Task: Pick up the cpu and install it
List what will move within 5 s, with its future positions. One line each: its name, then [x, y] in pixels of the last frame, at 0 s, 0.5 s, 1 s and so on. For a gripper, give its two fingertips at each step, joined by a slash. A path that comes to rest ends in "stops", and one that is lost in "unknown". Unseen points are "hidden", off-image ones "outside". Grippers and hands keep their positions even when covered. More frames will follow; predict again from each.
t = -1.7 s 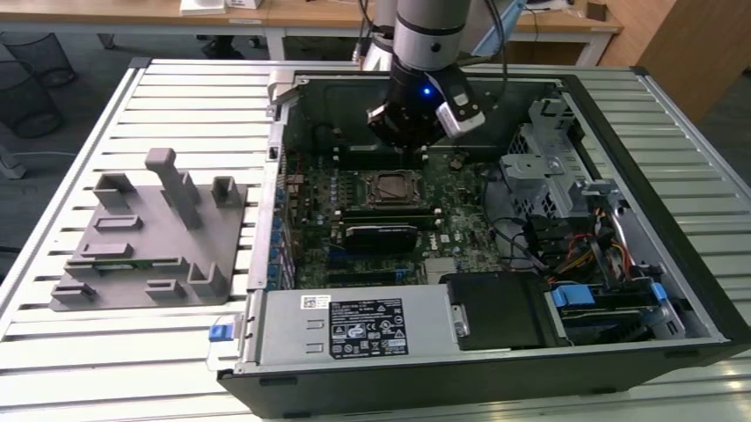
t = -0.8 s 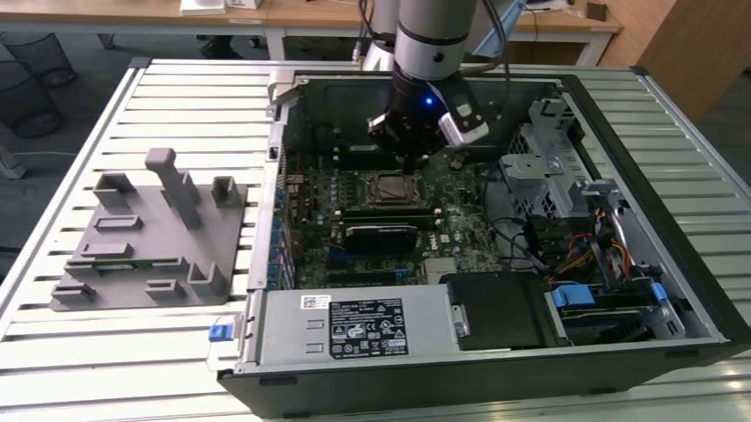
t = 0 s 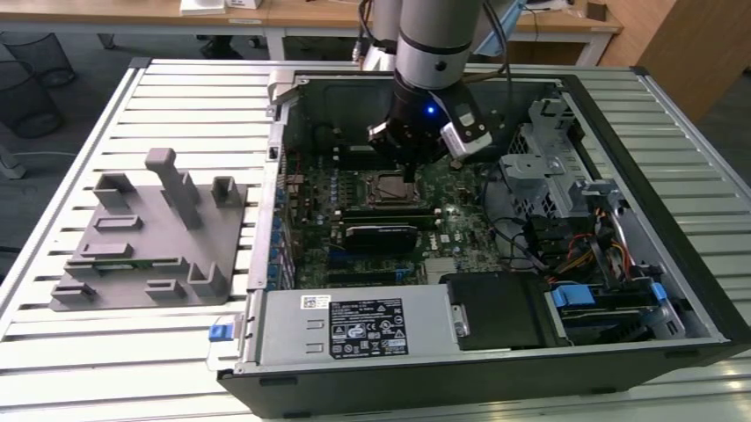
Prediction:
gripper: [406, 184]/[406, 184] [406, 184]/[406, 184] [406, 185]/[406, 185] [407, 189]/[407, 189] [406, 192]/[406, 192] [404, 195]/[403, 195] [404, 200]/[403, 200] [399, 200]/[398, 200] [395, 200]/[395, 200] [395, 201]/[394, 201] [386, 201]/[386, 201]

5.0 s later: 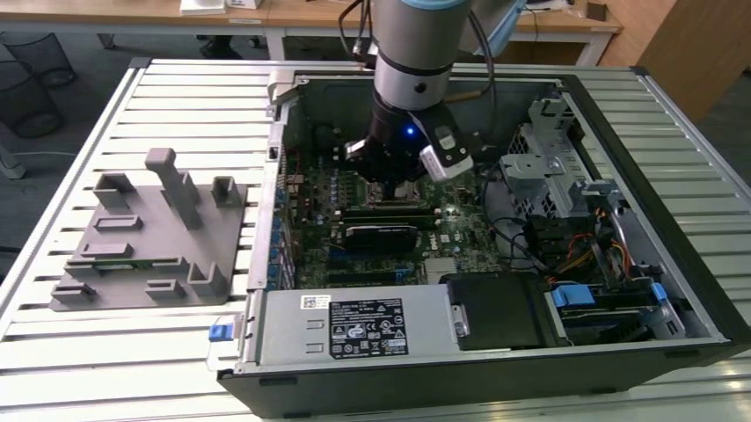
gripper: [386, 201]/[386, 201] [385, 203]/[385, 203] [385, 204]/[384, 204] [384, 204]/[384, 204] [383, 204]/[382, 204] [380, 205]/[379, 205] [378, 205]/[377, 205] [376, 205]/[376, 205] stops

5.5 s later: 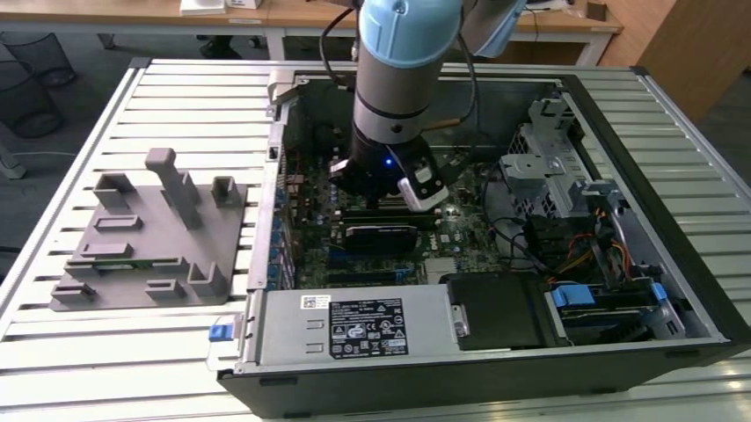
gripper: [371, 209]/[370, 209] [369, 208]/[369, 208] [367, 207]/[367, 207] [366, 206]/[366, 206] [366, 206]/[365, 206] [366, 205]/[365, 205] [366, 199]/[366, 199] [367, 196]/[366, 196] [370, 194]/[370, 194] [380, 194]/[379, 194] [382, 191]/[382, 191]

